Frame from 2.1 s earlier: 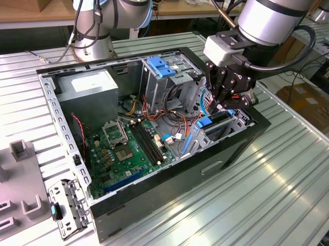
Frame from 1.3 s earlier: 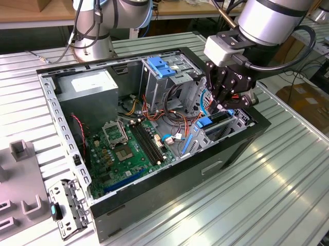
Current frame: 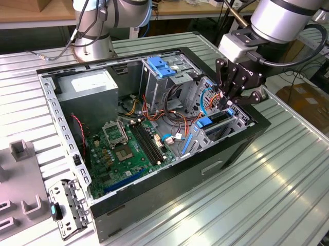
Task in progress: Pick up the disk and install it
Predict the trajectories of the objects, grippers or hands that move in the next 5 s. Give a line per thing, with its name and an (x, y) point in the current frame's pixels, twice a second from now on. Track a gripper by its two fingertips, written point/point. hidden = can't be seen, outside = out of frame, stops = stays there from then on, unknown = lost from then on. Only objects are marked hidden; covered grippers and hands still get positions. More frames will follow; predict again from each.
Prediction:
gripper: (223, 107)/(223, 107) (223, 106)/(223, 106) (225, 103)/(225, 103) (229, 101)/(229, 102) (233, 99)/(233, 100) (234, 99)/(234, 99) (234, 99)/(234, 99) (235, 97)/(235, 97) (237, 96)/(238, 96) (240, 94)/(240, 94) (240, 93)/(240, 94)

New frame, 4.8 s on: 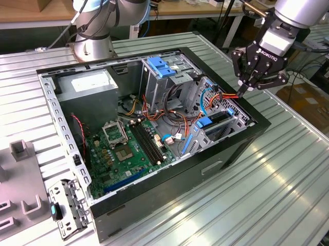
gripper: (240, 93)/(240, 94) (240, 93)/(240, 94) (240, 93)/(240, 94) (241, 93)/(241, 93) (242, 93)/(242, 93) (243, 93)/(243, 93) (244, 91)/(245, 92) stops

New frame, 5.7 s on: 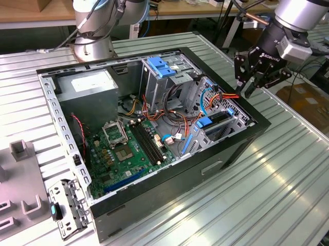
gripper: (238, 92)/(246, 94) (236, 92)/(245, 94) (236, 93)/(245, 95) (240, 91)/(243, 92) (241, 90)/(244, 91) (238, 92)/(240, 92) (237, 92)/(240, 93) (236, 92)/(239, 93) stops

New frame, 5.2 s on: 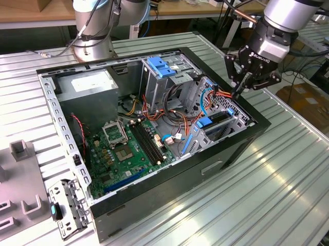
black power cable connector: (234, 97) (233, 97) (232, 97) (231, 98) (230, 98) (228, 98) (227, 99) (226, 99) stops
gripper: (234, 93)/(237, 95) (234, 94)/(236, 95) (233, 94)/(236, 96) (232, 95)/(234, 96) (232, 95)/(234, 96) (232, 95)/(234, 97) (231, 96)/(233, 97) (227, 97)/(229, 99) stops

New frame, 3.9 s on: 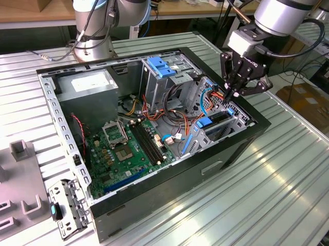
black power cable connector: (225, 99) (225, 99) (225, 100) (223, 102) (222, 104) (221, 105) (221, 106) stops
gripper: (227, 97)/(229, 99) (227, 97)/(229, 99) (227, 97)/(229, 99) (226, 99)/(228, 101) (225, 101)/(227, 103) (224, 102)/(226, 104) (224, 103)/(226, 105) stops

